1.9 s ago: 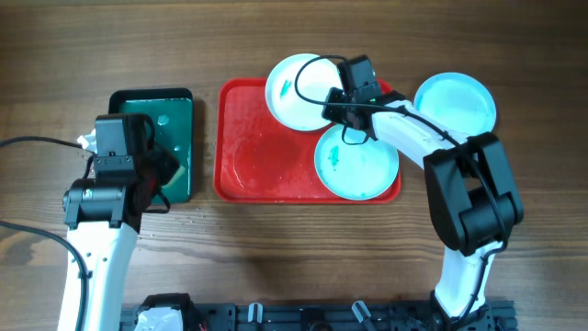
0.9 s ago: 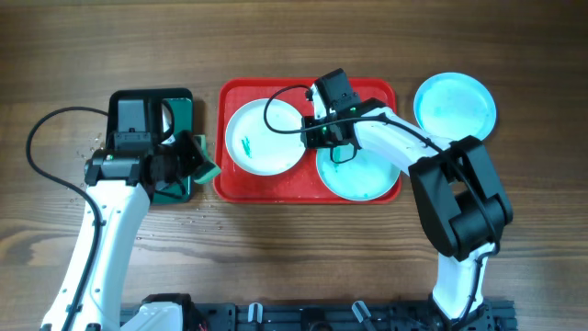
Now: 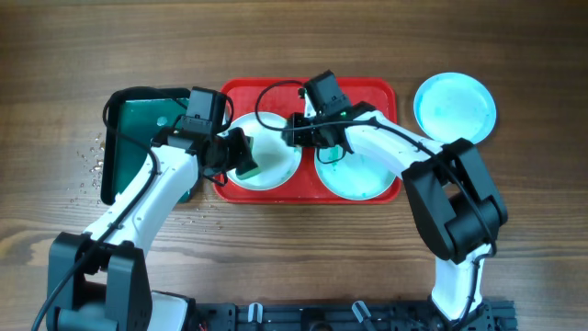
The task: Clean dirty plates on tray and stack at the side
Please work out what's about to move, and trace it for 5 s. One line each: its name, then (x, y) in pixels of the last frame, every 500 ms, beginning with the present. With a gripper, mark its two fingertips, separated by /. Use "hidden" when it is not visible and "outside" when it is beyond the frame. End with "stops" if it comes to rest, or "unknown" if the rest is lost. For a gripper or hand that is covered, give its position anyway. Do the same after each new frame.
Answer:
white plate: (263, 151) (263, 151) (260, 149) (259, 143) (262, 141) (268, 141) (268, 141) (269, 139) (273, 133) (281, 115) (273, 112)
green sponge: (245, 158) (245, 158) (246, 158) (249, 149) (252, 145) (254, 149) (249, 131) (250, 139) (236, 135) (179, 142) (145, 153)
robot's left gripper: (243, 154)/(243, 154) (243, 154)/(243, 154) (243, 154)/(243, 154) (248, 140)/(248, 140) (250, 141)/(250, 141) (248, 146)/(248, 146) (236, 121)/(236, 121) (255, 136)/(255, 136) (213, 134)/(214, 134) (162, 134)/(162, 133) (132, 153)/(132, 153)
robot's right gripper: (282, 134)/(302, 135) (286, 135)/(296, 130) (292, 136)/(293, 136) (294, 137)/(294, 137) (302, 135)/(303, 135) (304, 135)/(305, 135) (304, 135)/(305, 135) (305, 134)/(305, 134) (306, 134)/(306, 134) (327, 86)/(327, 85) (271, 94)/(271, 94)

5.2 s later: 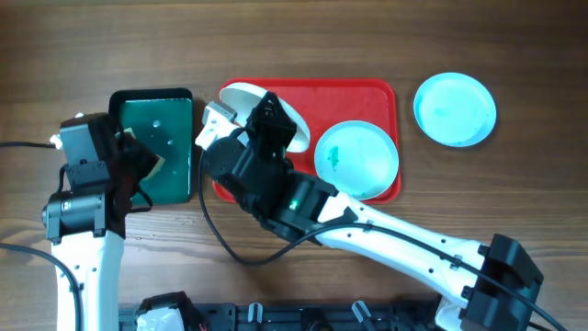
white plate: (265, 117) (379, 87) (457, 109) stops
mint green plate: (356, 160) (356, 160) (356, 160) (356, 160) (356, 160) (348, 160) (318, 158) (291, 158) (282, 159) (277, 159) (277, 160)
green sponge: (143, 154) (145, 157) (145, 157) (147, 155) (148, 154) (148, 154) (172, 151) (240, 153) (275, 154) (255, 147) (243, 130)
robot's left gripper: (132, 153)/(132, 153) (135, 156)/(135, 156) (136, 156)/(136, 156) (138, 153)/(138, 153) (138, 153)/(138, 153) (139, 153)/(139, 153) (149, 150)/(150, 150) (253, 146)/(253, 146) (284, 153)/(284, 153) (237, 144)/(237, 144) (244, 124)/(244, 124)
robot's right gripper: (272, 94)/(272, 94) (430, 87)/(430, 87) (490, 114)/(504, 126) (368, 135)/(391, 134) (384, 161)/(405, 158) (378, 158)/(387, 157) (361, 148)/(362, 148) (320, 155)/(321, 155) (320, 155)/(321, 155) (316, 157)/(316, 157) (317, 157)/(317, 157)

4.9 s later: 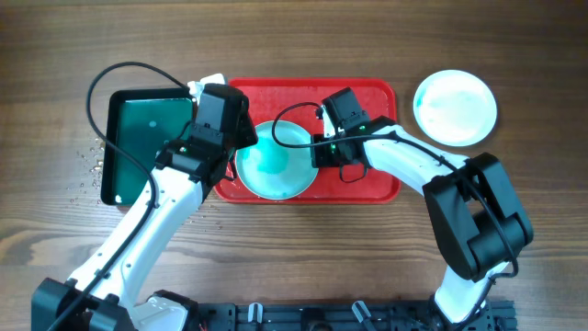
mint green plate: (277, 160) (279, 159) (280, 154) (278, 130) (277, 107) (275, 105) (411, 101) (454, 106) stops
green sponge: (242, 126) (250, 144) (245, 157) (188, 149) (131, 141) (141, 145) (141, 145) (141, 145) (144, 144) (141, 157) (140, 160)
robot's left gripper: (235, 119)/(236, 119) (265, 155)/(265, 155) (238, 155)/(239, 155) (158, 121)/(158, 120) (124, 141)/(124, 141) (134, 144)/(134, 143) (135, 145)/(135, 144) (135, 145)/(135, 144) (138, 141)/(138, 141) (135, 152)/(142, 143) (120, 154)/(148, 122)
robot's right gripper: (317, 157)/(317, 157) (318, 156)/(318, 156) (316, 156)/(317, 156) (333, 122)/(333, 122) (292, 84)/(292, 84) (274, 81)/(274, 81) (475, 93)/(475, 93) (490, 109)/(498, 114) (430, 101)/(435, 103) (336, 112)/(347, 110) (398, 182)/(420, 175)

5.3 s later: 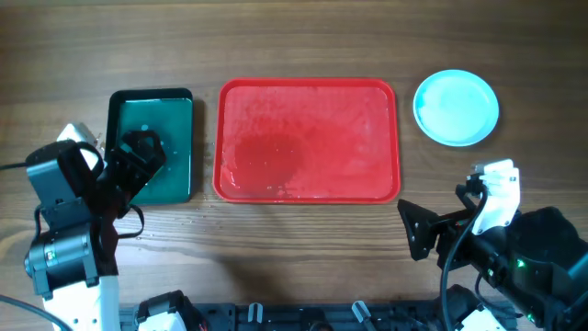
robot's left gripper: (123, 170)/(155, 135) (126, 171)/(157, 135) (130, 171)/(160, 136) (130, 171)/(160, 136) (130, 171)/(160, 136) (130, 171)/(161, 136) (130, 171)/(161, 136) (130, 171)/(160, 136) (130, 171)/(161, 136) (133, 181)/(164, 146) (161, 161)/(204, 156)
robot's right gripper: (401, 202)/(455, 187) (401, 202)/(456, 187) (466, 178)/(523, 186) (423, 168)/(473, 157) (421, 166)/(469, 156) (413, 171)/(458, 166) stops

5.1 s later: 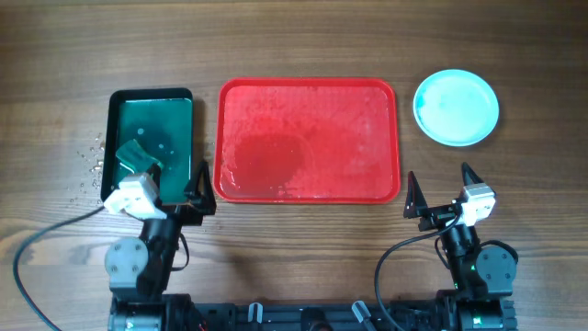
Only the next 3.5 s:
robot's left gripper: (158, 163)/(202, 160) (151, 168)/(196, 166) (157, 173)/(207, 176) (155, 173)/(206, 176) (149, 174)/(200, 175) stops

